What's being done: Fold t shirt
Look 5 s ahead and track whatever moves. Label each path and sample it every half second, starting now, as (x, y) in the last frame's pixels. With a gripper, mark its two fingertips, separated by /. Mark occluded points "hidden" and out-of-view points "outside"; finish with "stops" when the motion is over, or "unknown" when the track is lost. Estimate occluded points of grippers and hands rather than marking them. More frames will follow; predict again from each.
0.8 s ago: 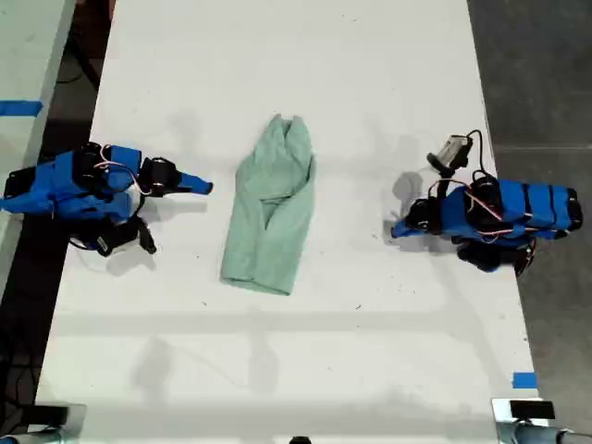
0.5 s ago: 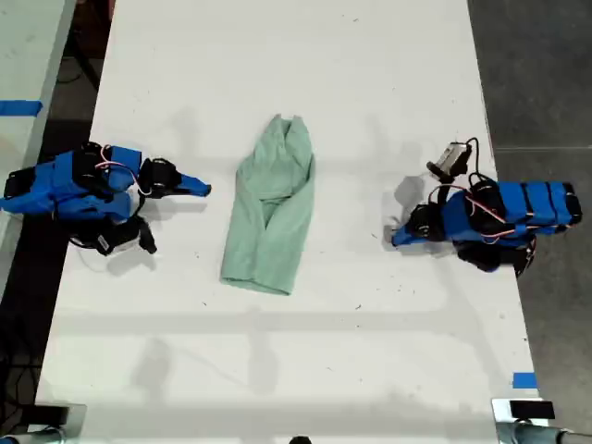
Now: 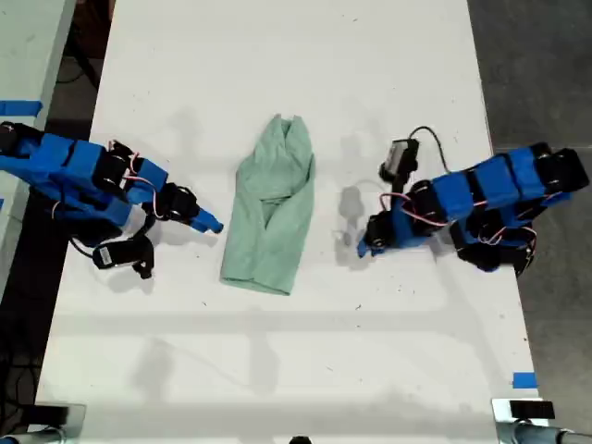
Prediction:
green t-shirt: (270, 209) (270, 209) (273, 220) (276, 230) (284, 216) (293, 184) stops
robot's left gripper: (216, 227)/(221, 227) (232, 253)/(243, 255) (244, 271)/(244, 271) (250, 282)/(250, 282) (259, 237)/(260, 237) (238, 117)/(253, 109) (189, 150)/(189, 150) (212, 203)/(212, 203) stops
robot's right gripper: (369, 247)/(374, 248) (309, 267)/(330, 267) (297, 269)/(323, 270) (296, 276)/(299, 276) (296, 228)/(299, 229) (341, 130)/(363, 146) (387, 186)/(387, 186) (387, 229)/(387, 229) stops

